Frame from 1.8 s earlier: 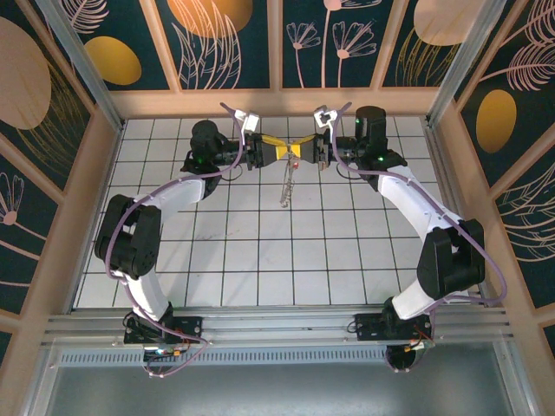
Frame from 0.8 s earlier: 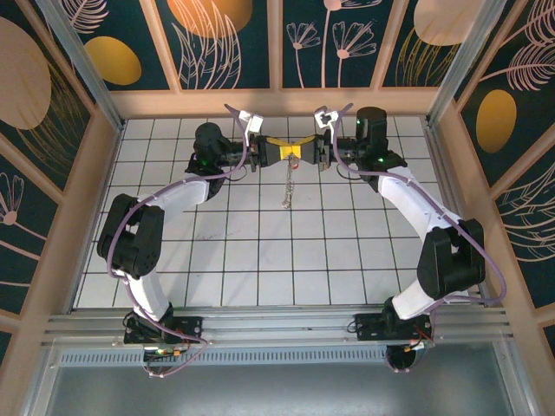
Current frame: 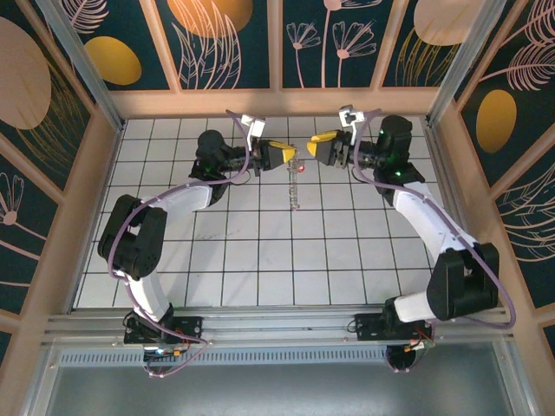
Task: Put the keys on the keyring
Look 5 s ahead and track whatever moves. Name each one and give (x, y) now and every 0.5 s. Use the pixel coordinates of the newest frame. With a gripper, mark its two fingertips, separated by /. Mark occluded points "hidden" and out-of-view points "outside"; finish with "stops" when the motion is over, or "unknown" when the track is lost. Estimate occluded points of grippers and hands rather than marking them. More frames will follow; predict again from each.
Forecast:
large metal keyring with small rings: (294, 179) (292, 175) (292, 176) (279, 169) (278, 163) (282, 168) (282, 169) (281, 168) stops
key with red head: (300, 167) (299, 164) (297, 161) (291, 157) stops
robot's left gripper: (293, 151)/(293, 151) (293, 148)/(293, 148) (292, 147)/(292, 147) (291, 144)/(291, 144) (289, 142)/(289, 143) (288, 143)/(288, 143) (286, 138)/(286, 139) stops
robot's right gripper: (308, 145)/(312, 140) (306, 160)/(310, 154) (294, 167)/(295, 165) (289, 166)/(289, 166) (283, 164)/(284, 164) (280, 164)/(282, 161) (311, 154)/(315, 150) (299, 141)/(303, 139) (288, 139)/(291, 138) stops

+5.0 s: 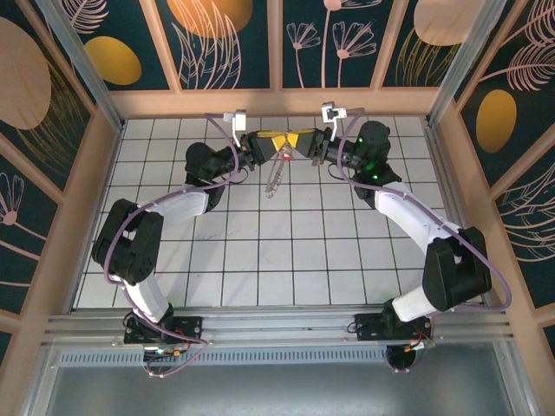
large metal keyring with small rings: (277, 167) (288, 170) (288, 174) (286, 176) (285, 177) (288, 178) (290, 179) (287, 175) (288, 172) (282, 168) (271, 164)
key with red head: (287, 156) (295, 160) (294, 166) (292, 167) (292, 167) (293, 167) (294, 169) (295, 163) (290, 162) (284, 162) (280, 161)
robot's left gripper: (284, 136)/(284, 138) (278, 131)/(280, 136) (283, 142)/(285, 147) (285, 146)/(286, 151) (288, 149)/(288, 152) (289, 151)/(289, 151) (291, 150)/(291, 150) (291, 148)/(291, 148) (290, 146)/(290, 146) (288, 148)/(288, 148) (283, 145)/(283, 145)
robot's right gripper: (290, 135)/(290, 135) (296, 139)/(296, 139) (292, 147)/(293, 147) (292, 148)/(292, 148) (292, 150)/(292, 149) (291, 149)/(293, 146) (304, 157)/(309, 151) (294, 165)/(297, 158) (292, 162)/(292, 162) (281, 165)/(281, 165) (286, 160)/(287, 159)

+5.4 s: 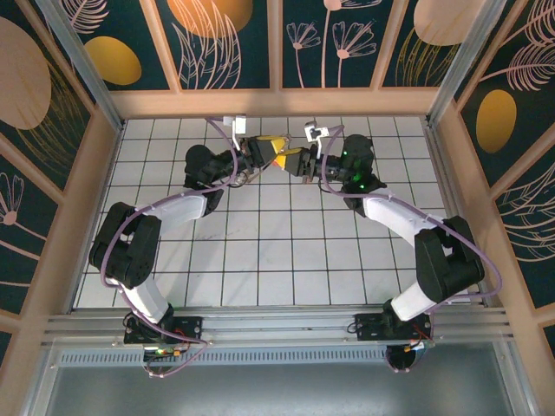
large metal keyring with small rings: (260, 163) (284, 160) (282, 161) (278, 161) (285, 171) stops
key with red head: (278, 159) (282, 156) (280, 157) (280, 158) (293, 163) (292, 164) (293, 163) (291, 162) stops
robot's right gripper: (278, 157)/(278, 157) (281, 157)/(281, 157) (281, 157)/(281, 157) (278, 155)/(278, 155) (300, 157)/(305, 154) (299, 145)/(303, 143) (293, 148)/(294, 147) (291, 145)/(291, 145) stops

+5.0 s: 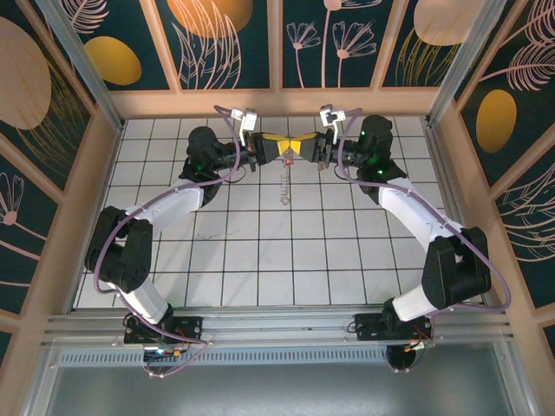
large metal keyring with small rings: (287, 172) (288, 171) (290, 172) (290, 174) (291, 174) (290, 172) (289, 170) (289, 166) (286, 161) (281, 157) (285, 171)
key with red head: (288, 160) (288, 160) (289, 161) (289, 162) (292, 162) (291, 161) (291, 161) (290, 158) (290, 155) (290, 153) (294, 149)
robot's right gripper: (292, 143)/(292, 143) (292, 143)/(292, 142) (304, 142)/(309, 137) (307, 158)/(314, 153) (298, 167)/(304, 159) (289, 164)/(294, 157) (289, 162)/(289, 162) (291, 161)/(292, 161) (291, 157)/(291, 157) (288, 156)/(288, 156) (295, 156)/(295, 156)

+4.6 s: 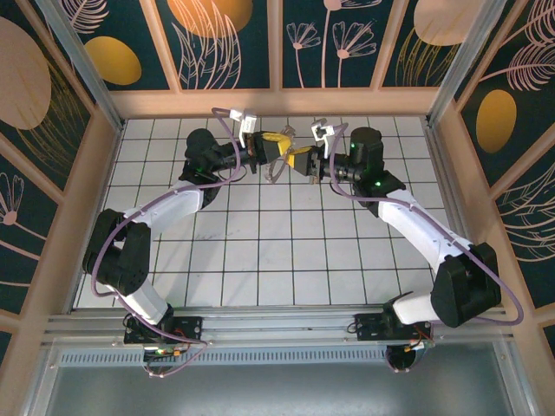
large metal keyring with small rings: (280, 156) (286, 175) (287, 170) (287, 170) (289, 178) (287, 168) (285, 182) (289, 178) (290, 170) (288, 179) (291, 176)
robot's right gripper: (289, 156)/(289, 156) (297, 153)/(297, 153) (297, 150)/(297, 149) (300, 151)/(300, 151) (294, 149)/(294, 149) (299, 153)/(299, 153) (295, 155)/(295, 155) (296, 155)/(296, 155) (300, 152)/(300, 152) (296, 152)/(297, 152) (298, 158)/(298, 158)

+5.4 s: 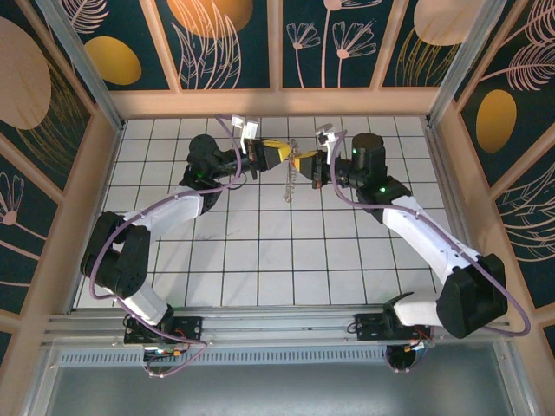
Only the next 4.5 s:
large metal keyring with small rings: (291, 172) (290, 174) (289, 176) (287, 176) (291, 174) (292, 174) (292, 172) (293, 178) (293, 183) (290, 185)
key with red head: (297, 158) (294, 156) (291, 155) (291, 152) (293, 150) (296, 148) (294, 147) (298, 154) (298, 160) (293, 163)

